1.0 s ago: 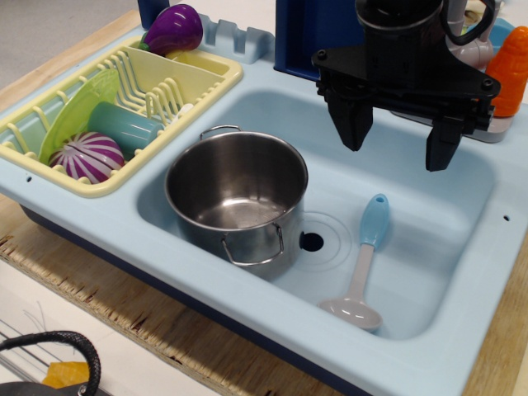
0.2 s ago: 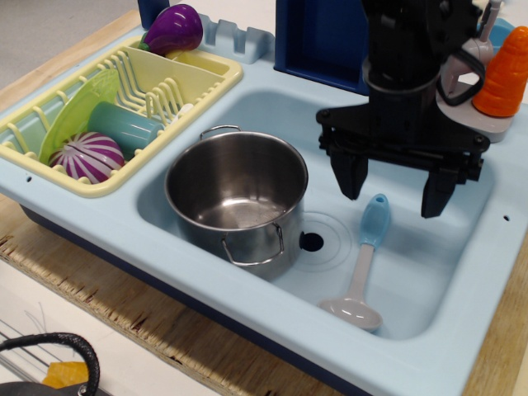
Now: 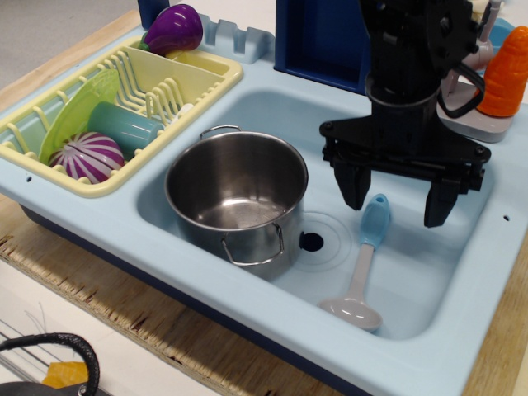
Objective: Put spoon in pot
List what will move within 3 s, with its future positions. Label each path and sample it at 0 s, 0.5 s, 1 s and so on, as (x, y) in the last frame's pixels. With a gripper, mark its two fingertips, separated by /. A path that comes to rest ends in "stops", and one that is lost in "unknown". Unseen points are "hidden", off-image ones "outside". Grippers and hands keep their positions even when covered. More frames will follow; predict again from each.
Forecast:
grey spoon with blue handle: (362, 266) (362, 267) (361, 267) (375, 250) (363, 181) (299, 135) (240, 140)
black robot gripper: (356, 209)/(433, 226) (345, 234)/(416, 249) (345, 230)/(391, 238) (369, 209)/(408, 218) (361, 134)/(400, 144) (303, 87)/(340, 98) (248, 82)/(284, 94)

